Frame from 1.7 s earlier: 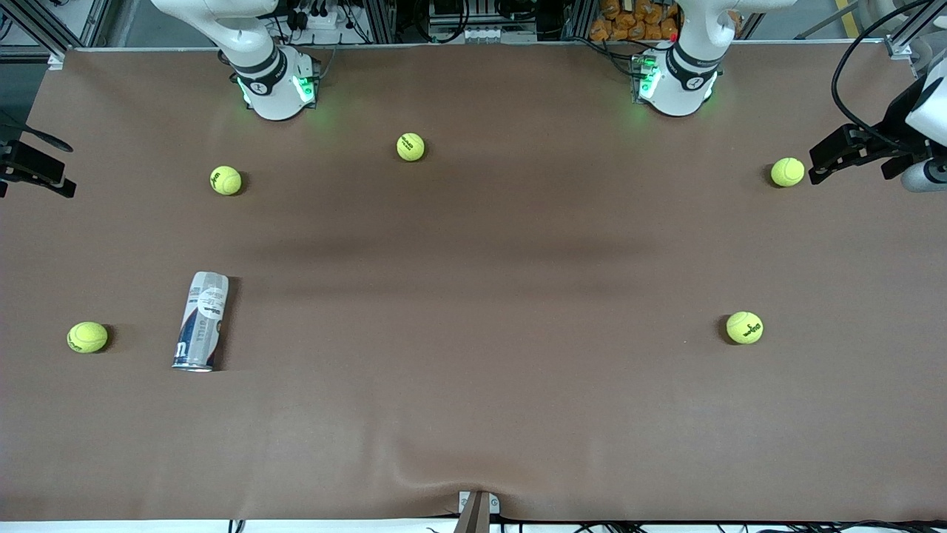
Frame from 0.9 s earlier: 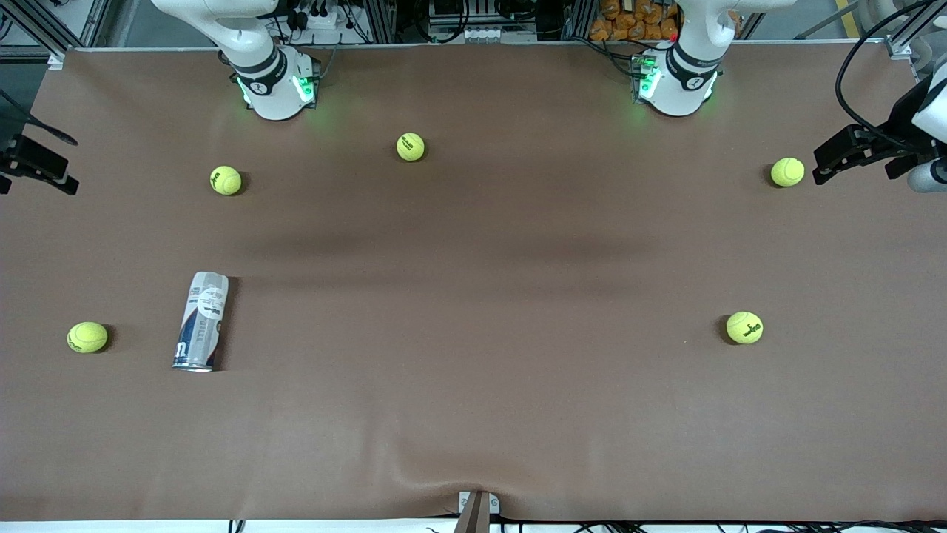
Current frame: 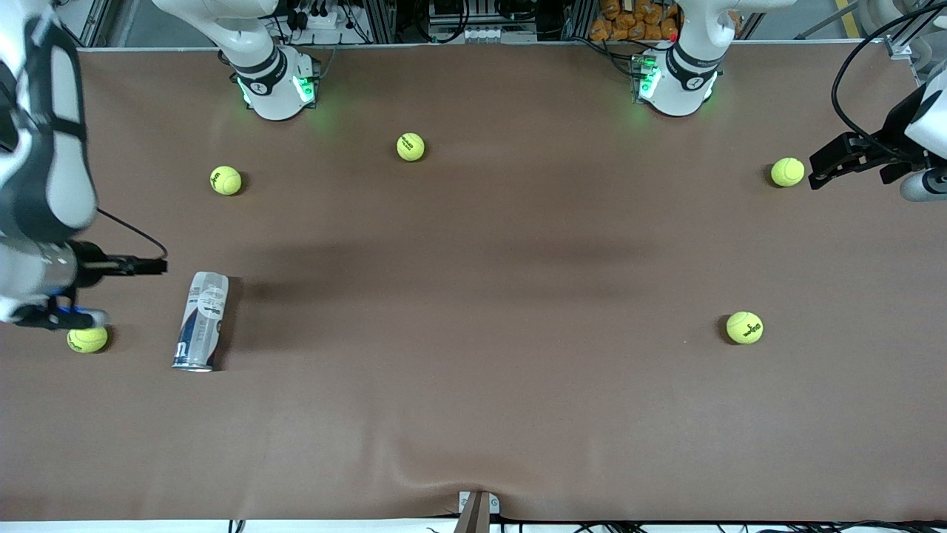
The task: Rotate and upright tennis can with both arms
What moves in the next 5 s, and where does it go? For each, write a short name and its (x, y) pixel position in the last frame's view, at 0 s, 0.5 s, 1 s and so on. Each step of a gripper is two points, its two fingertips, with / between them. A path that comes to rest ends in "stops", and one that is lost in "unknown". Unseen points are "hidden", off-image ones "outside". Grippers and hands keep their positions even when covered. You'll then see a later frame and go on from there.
white and blue tennis can: (201, 321) (201, 321) (201, 321) (201, 321) (199, 321) (197, 321) (195, 325) (223, 344) (327, 351) (432, 330) (468, 309)
robot's left gripper: (814, 184)/(880, 178) (814, 184)/(880, 178) (811, 184)/(877, 178) (804, 184)/(870, 179) (790, 184)/(854, 180) (792, 184)/(857, 180) (795, 184)/(860, 180) (797, 183)/(862, 179) (796, 183)/(861, 179) (792, 183)/(856, 179) (787, 185)/(850, 181)
robot's right gripper: (119, 264)/(164, 266) (137, 301)/(180, 296) (152, 331)/(193, 324) (177, 326)/(214, 321) (179, 324)/(215, 317) (177, 323)/(212, 316) (184, 324)/(208, 318) (197, 348)/(211, 338) (314, 354)/(322, 340) (444, 324)/(447, 310) (482, 305)/(482, 291)

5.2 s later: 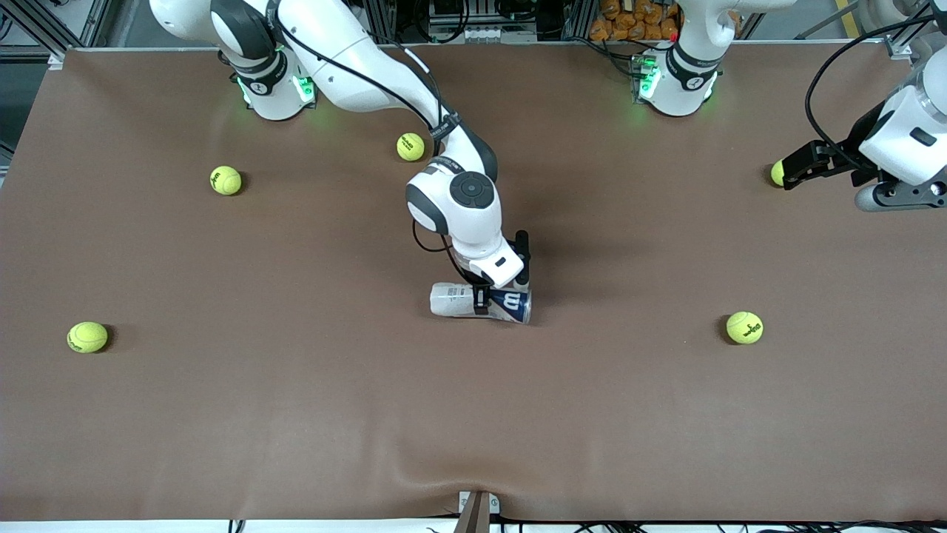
white and blue tennis can: (481, 302) (485, 302) (485, 303) (487, 293) (488, 281) (488, 290) (488, 288) (488, 283) (487, 282) stops
robot's left gripper: (787, 185)/(851, 181) (793, 187)/(857, 183) (791, 193)/(854, 189) (691, 252)/(738, 253) (577, 300)/(609, 294) (544, 316)/(566, 301) (530, 325)/(545, 305) (517, 312)/(534, 294) (511, 304)/(526, 286) (493, 288)/(508, 274) (493, 281)/(505, 272)
robot's right gripper: (483, 311)/(484, 291) (485, 319)/(486, 284) (489, 320)/(491, 285) (480, 313)/(491, 279) (464, 308)/(486, 277) (408, 319)/(442, 293) (367, 313)/(407, 294) (291, 304)/(339, 291) (234, 300)/(284, 287) (226, 299)/(275, 286) (152, 279)/(209, 268)

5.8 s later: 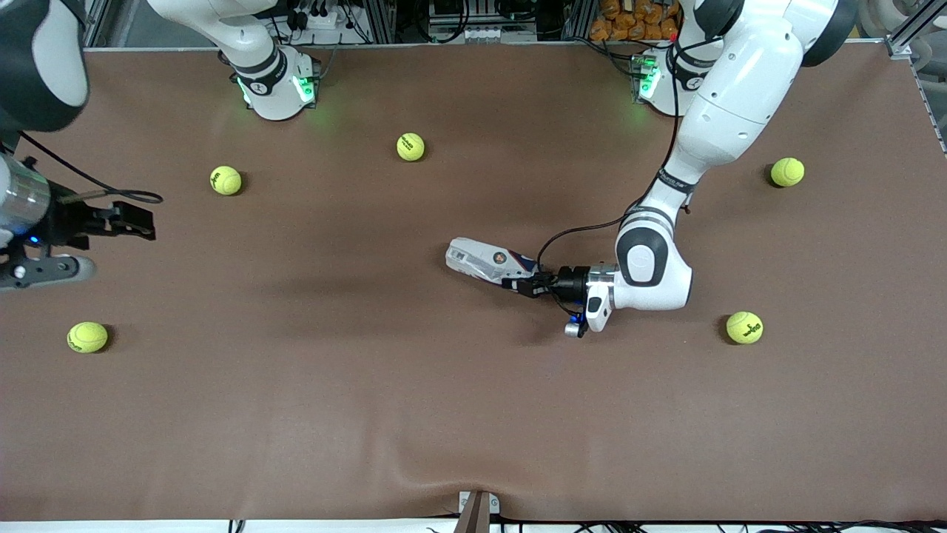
white and blue tennis can: (493, 266) (506, 278) (518, 289) (509, 279) (504, 275) (497, 274) (489, 274) (491, 279) stops
robot's left gripper: (502, 283)/(502, 283) (521, 296)/(521, 296) (527, 306)/(528, 306) (507, 293)/(508, 293) (499, 285)/(499, 285) (495, 277)/(495, 277) (473, 279)/(474, 279) (473, 284)/(474, 283) (457, 286)/(486, 281) (461, 286)/(508, 275) (526, 278)/(575, 258)
robot's right gripper: (90, 242)/(151, 233) (40, 181)/(103, 175) (31, 165)/(94, 160) (43, 164)/(104, 163) (46, 166)/(108, 164) (38, 170)/(102, 166) stops

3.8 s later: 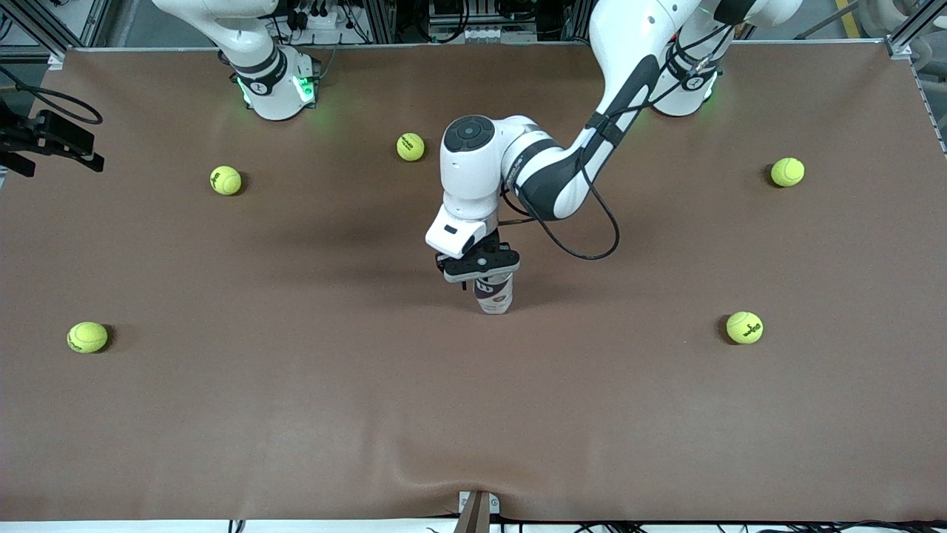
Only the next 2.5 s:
robot's left gripper: (463, 285)/(482, 282) (452, 286)/(497, 277) (503, 281)/(551, 264) (601, 272)/(651, 248) (716, 238)/(773, 222) (749, 210)/(809, 202)

